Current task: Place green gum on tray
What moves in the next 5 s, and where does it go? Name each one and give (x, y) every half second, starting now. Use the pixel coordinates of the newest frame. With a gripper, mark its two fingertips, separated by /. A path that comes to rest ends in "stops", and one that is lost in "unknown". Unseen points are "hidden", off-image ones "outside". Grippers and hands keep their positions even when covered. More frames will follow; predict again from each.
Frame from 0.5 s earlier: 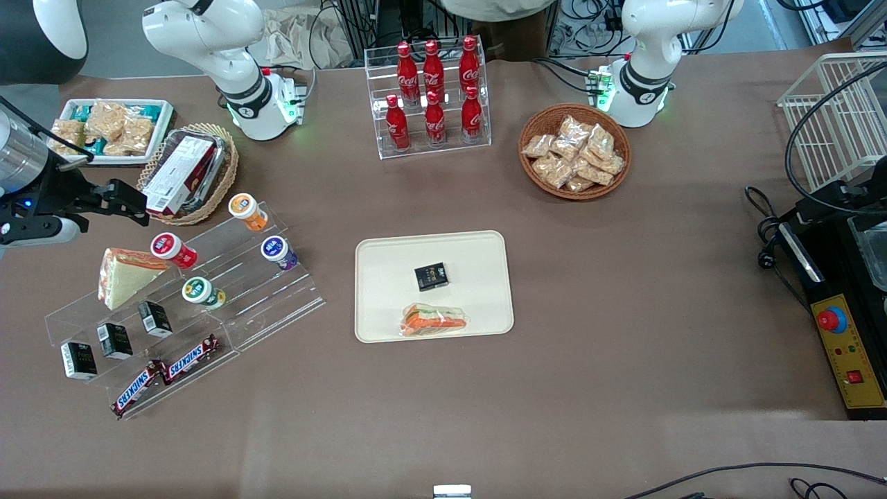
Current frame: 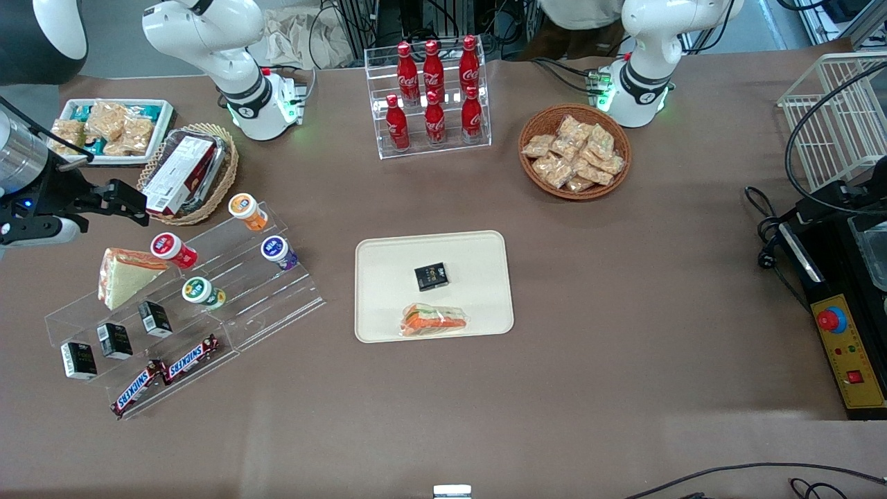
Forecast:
green gum bottle: (202, 292) (202, 292) (202, 292) (202, 292) (202, 292) (202, 292) (195, 284) (185, 271) (242, 247) (298, 223) (343, 250)
gripper: (91, 227)/(146, 221) (95, 252)/(148, 241) (130, 279)/(175, 266) (163, 290)/(204, 278) (180, 298)/(219, 285) (194, 296)/(218, 288) (196, 297)/(217, 290) (172, 270)/(195, 262) (184, 226)/(210, 220) (285, 207)/(310, 207) (337, 247)/(357, 250)

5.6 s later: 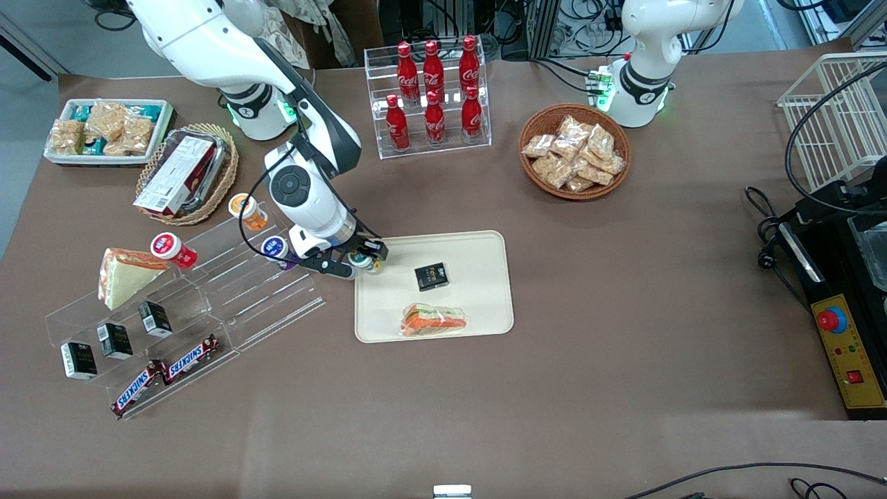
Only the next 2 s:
gripper: (361, 255)/(378, 259) (360, 253)/(388, 260) (358, 253)/(389, 261) (346, 243)/(383, 250) (309, 195)/(359, 198)

